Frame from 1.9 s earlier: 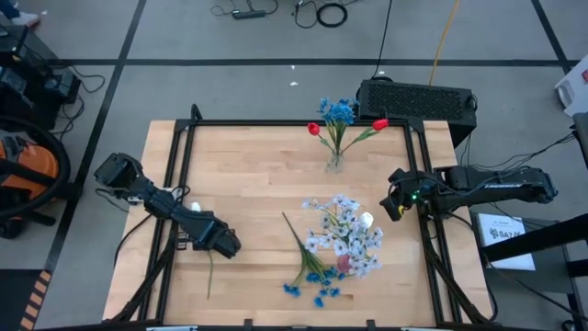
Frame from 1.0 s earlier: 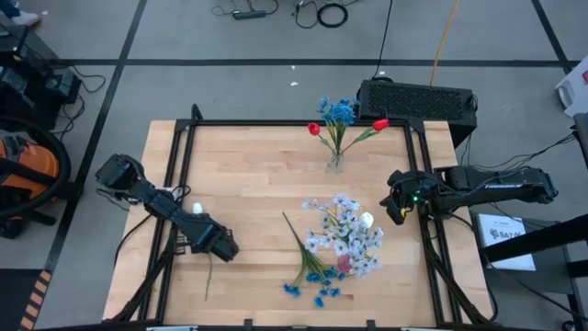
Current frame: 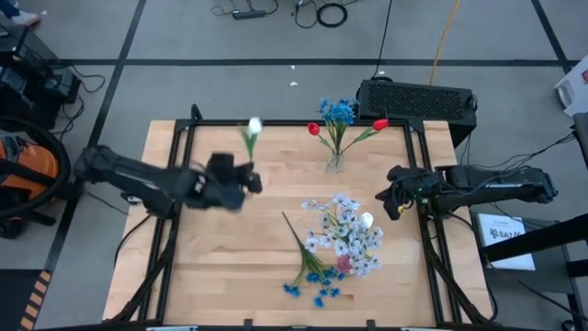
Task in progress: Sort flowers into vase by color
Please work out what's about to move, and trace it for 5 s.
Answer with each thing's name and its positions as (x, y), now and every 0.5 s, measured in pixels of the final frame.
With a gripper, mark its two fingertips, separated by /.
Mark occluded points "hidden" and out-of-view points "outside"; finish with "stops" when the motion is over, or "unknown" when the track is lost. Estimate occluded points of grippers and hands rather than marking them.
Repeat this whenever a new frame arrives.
white tulip: (251, 147) (294, 97) (336, 97) (362, 99) (365, 104) (374, 106) (388, 123) (398, 149) (403, 167) (404, 184) (404, 200)
robot's left gripper: (253, 164)/(253, 164) (298, 112)/(298, 112) (353, 111)/(353, 111) (362, 118)/(362, 118) (363, 123)/(363, 123) (364, 123)/(363, 126) (354, 118)/(352, 123) (326, 121)/(328, 127) (305, 150)/(308, 155) (300, 184)/(302, 189) (307, 197)/(308, 203)
robot's right gripper: (375, 198)/(375, 198) (389, 151)/(389, 151) (367, 137)/(367, 136) (359, 134)/(365, 122) (356, 127)/(359, 119) (359, 125)/(360, 125) (396, 133)/(396, 133) (380, 173)/(380, 173) (391, 187)/(391, 187) (400, 208)/(400, 208) (390, 225)/(390, 225)

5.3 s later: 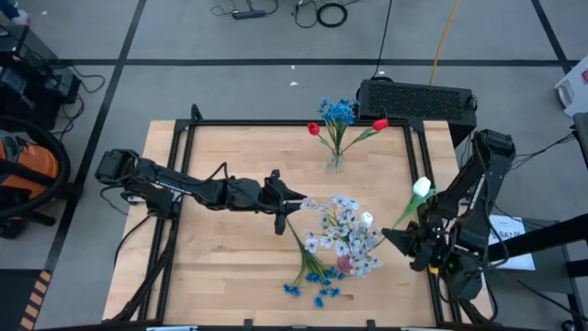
white tulip: (404, 210) (398, 213) (399, 219) (398, 230) (400, 235) (400, 235) (400, 235) (398, 235) (396, 235) stops
robot's left gripper: (307, 198)/(308, 204) (306, 198)/(308, 204) (307, 208)/(307, 215) (327, 244)/(327, 251) (344, 250)/(344, 259) (344, 241)/(344, 257) (343, 240)/(344, 255) (348, 245)/(349, 260) (357, 248)/(358, 264) (358, 250)/(358, 262) (360, 256)/(360, 257)
robot's right gripper: (383, 230)/(383, 230) (375, 229)/(375, 229) (375, 233)/(375, 233) (380, 246)/(380, 246) (380, 249)/(380, 249) (380, 249)/(380, 249) (380, 249)/(380, 249) (379, 247)/(379, 247) stops

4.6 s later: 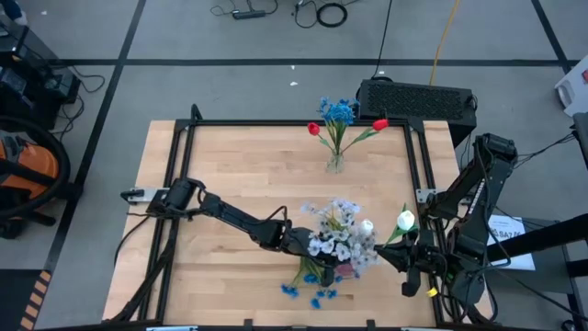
white tulip: (393, 235) (392, 236) (387, 239) (380, 246) (375, 248) (379, 247) (375, 252) (369, 257) (364, 261) stops
white tulip: (359, 237) (363, 243) (365, 246) (364, 250) (363, 248) (365, 246) (365, 247) stops
robot's right gripper: (375, 247)/(375, 247) (375, 247)/(375, 247) (368, 249)/(368, 249) (364, 256)/(364, 256) (360, 255)/(360, 255) (362, 253)/(362, 253) (362, 260)/(362, 259) (350, 266)/(350, 266) (351, 258)/(351, 258) (348, 261)/(348, 261) (344, 262)/(344, 262)

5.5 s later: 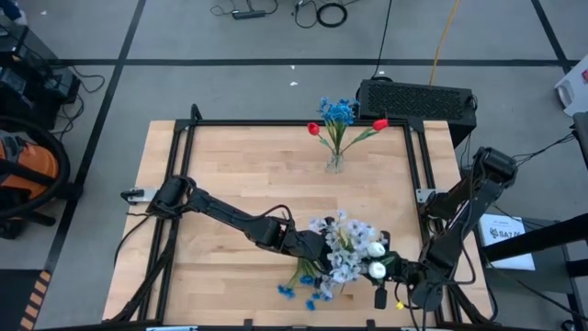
white tulip: (368, 268) (371, 271) (373, 275) (374, 281) (371, 288) stops
blue flower bunch: (305, 268) (305, 268) (305, 268) (305, 268) (305, 268) (305, 268) (305, 268) (305, 268) (305, 263) (300, 223) (300, 161)
pale blue blossom bunch: (345, 251) (343, 251) (341, 252) (338, 255) (337, 261) stops
robot's left gripper: (352, 253)/(352, 261) (347, 250)/(346, 261) (340, 247)/(340, 258) (326, 241)/(326, 251) (287, 227)/(286, 237) (269, 208)/(268, 216) (263, 189)/(261, 197) (290, 226)/(284, 232) (298, 236)/(293, 241) (266, 201)/(266, 201) (284, 159)/(284, 159)
robot's right gripper: (348, 265)/(349, 261) (353, 270)/(353, 261) (366, 275)/(365, 266) (391, 269)/(390, 262) (401, 246)/(402, 239) (397, 239)/(398, 232) (392, 226)/(394, 221) (392, 227)/(394, 221) (391, 227)/(394, 221) (390, 225)/(393, 220) (390, 212)/(394, 208)

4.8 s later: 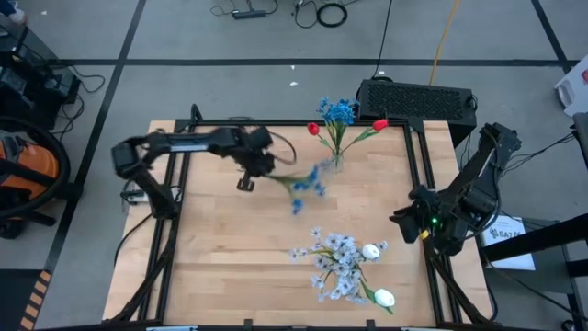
blue flower bunch: (296, 184) (305, 126) (336, 127) (347, 123) (351, 128) (355, 135) (358, 143) (354, 142) (350, 143) stops
red tulip: (324, 143) (324, 143) (324, 143) (326, 139) (326, 139) (327, 140) (327, 141) (324, 135) (321, 131) stops
robot's left gripper: (262, 177)/(262, 177) (308, 142)/(308, 142) (339, 146)/(339, 146) (339, 140)/(339, 140) (344, 143)/(344, 143) (345, 149)/(346, 151) (344, 146)/(346, 152) (343, 134)/(345, 141) (329, 133)/(330, 140) (327, 141)/(328, 148) (330, 146)/(329, 153)
robot's right gripper: (390, 219)/(394, 214) (388, 204)/(393, 201) (387, 199)/(392, 196) stops

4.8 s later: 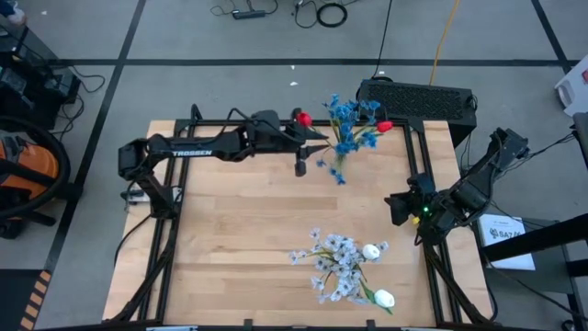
red tulip: (320, 133) (318, 133) (316, 134) (308, 144) (276, 169) (262, 187) (263, 185) (263, 185) (278, 145) (298, 108) (315, 105)
robot's left gripper: (327, 137)/(328, 145) (324, 148)/(323, 155) (323, 146)/(322, 153) (316, 152)/(316, 153) (294, 171)/(294, 171) (282, 179)/(282, 180) (276, 165)/(278, 172) (280, 180)/(280, 186) (286, 158)/(286, 159) (297, 90)/(297, 90) (316, 94)/(316, 95)
robot's right gripper: (386, 198)/(390, 195) (385, 199)/(390, 196) (384, 199)/(389, 197) (384, 199)/(389, 197) (386, 198)/(390, 195) (387, 197)/(392, 194) (386, 199)/(390, 195) (385, 200)/(389, 196) (384, 189)/(389, 187) (382, 183)/(388, 182) (384, 181)/(389, 181)

